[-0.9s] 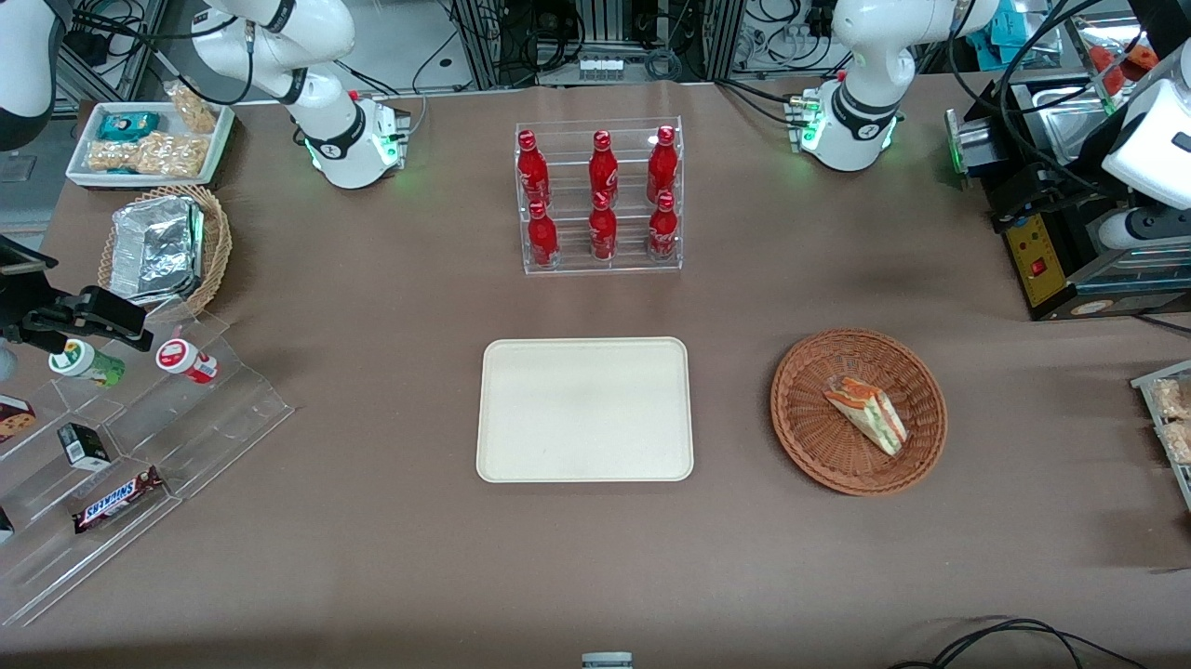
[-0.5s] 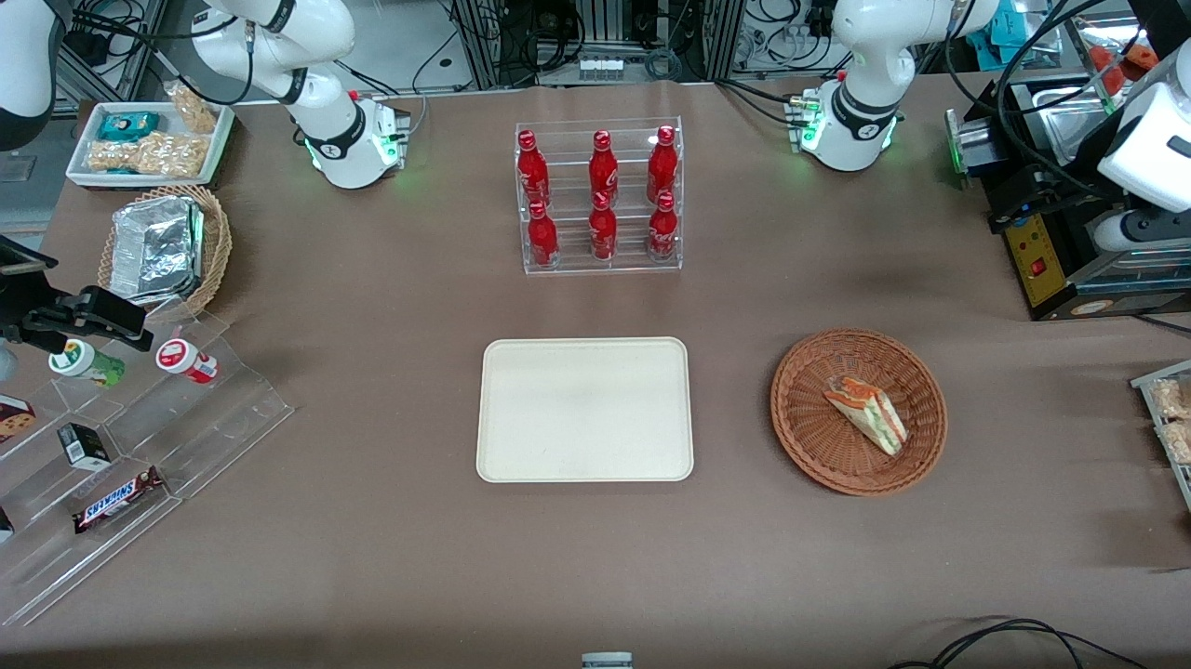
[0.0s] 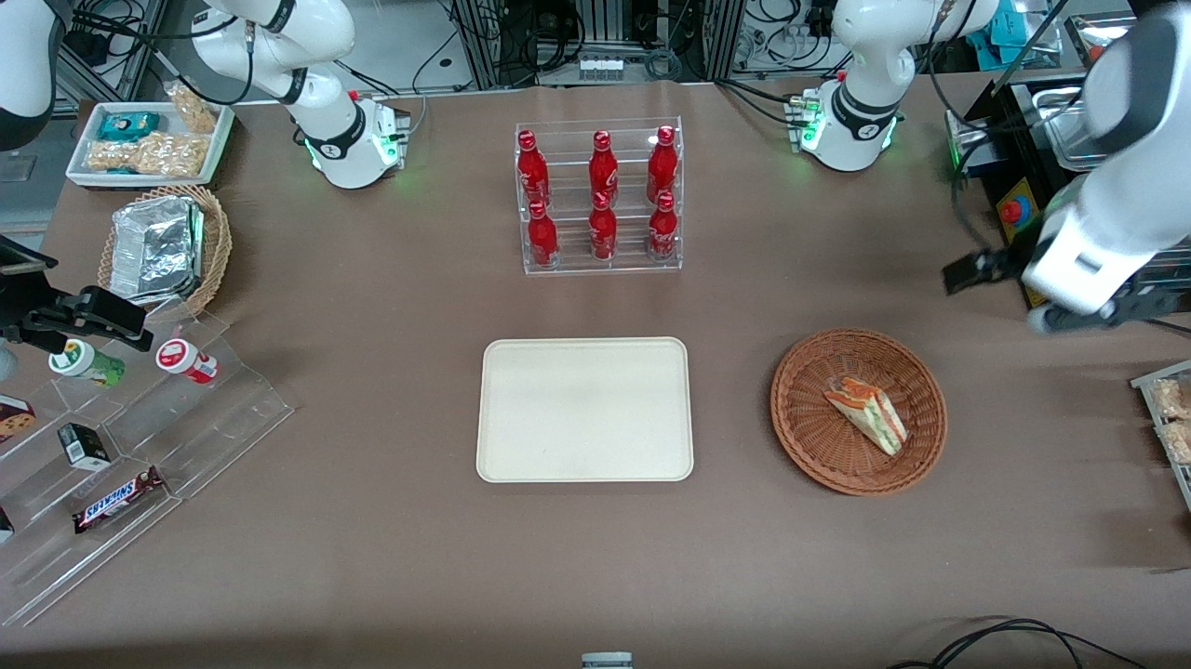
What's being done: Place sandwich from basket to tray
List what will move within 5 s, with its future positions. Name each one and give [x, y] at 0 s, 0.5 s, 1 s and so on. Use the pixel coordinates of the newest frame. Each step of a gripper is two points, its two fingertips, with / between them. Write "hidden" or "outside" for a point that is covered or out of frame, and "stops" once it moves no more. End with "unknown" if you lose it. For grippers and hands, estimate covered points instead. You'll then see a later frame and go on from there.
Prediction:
triangular sandwich: [867, 414] [867, 414] [867, 414] [868, 414] [871, 414] [842, 392] [702, 391] [662, 404] [621, 418] [596, 422] [591, 413]
gripper: [949, 288]/[1017, 277] [901, 373]/[949, 344] [871, 418]/[905, 384] [852, 420]/[884, 387] [858, 409]/[872, 394] [836, 373]/[845, 368] [685, 344]/[694, 343] [599, 370]/[611, 370] [582, 386]/[605, 386] [581, 383]/[636, 377] [677, 339]/[744, 331]

